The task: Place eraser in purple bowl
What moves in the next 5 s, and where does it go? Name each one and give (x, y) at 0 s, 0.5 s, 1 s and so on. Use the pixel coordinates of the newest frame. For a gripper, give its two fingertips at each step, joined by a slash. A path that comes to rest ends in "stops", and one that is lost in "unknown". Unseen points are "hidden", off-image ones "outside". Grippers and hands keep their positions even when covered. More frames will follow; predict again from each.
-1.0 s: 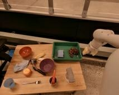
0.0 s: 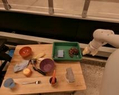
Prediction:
gray rectangular eraser: (70, 75) (70, 75) (70, 75) (70, 75) (70, 75) (70, 75) (70, 75) (70, 75) (70, 75) (71, 74) (72, 71)
robot's right gripper: (84, 54)/(94, 54) (84, 54)/(94, 54) (84, 54)/(94, 55) (81, 57)/(91, 57) (75, 62)/(85, 60) (74, 64)/(84, 61) (68, 66)/(77, 62) (66, 69)/(75, 64) (66, 71)/(75, 67) (66, 72)/(75, 69) (70, 70)/(72, 69)

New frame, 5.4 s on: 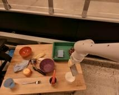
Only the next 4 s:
gray rectangular eraser: (73, 69) (71, 62) (69, 60) (63, 59) (54, 59) (49, 60) (49, 61) (48, 62) (49, 64)
robot's right gripper: (71, 65)/(74, 64) (69, 56)/(71, 56) (67, 55)/(69, 54) (64, 55)/(65, 54) (53, 54)/(54, 54) (41, 53)/(43, 53) (37, 55)/(42, 53) (43, 58)/(52, 56) (44, 58)/(52, 57)

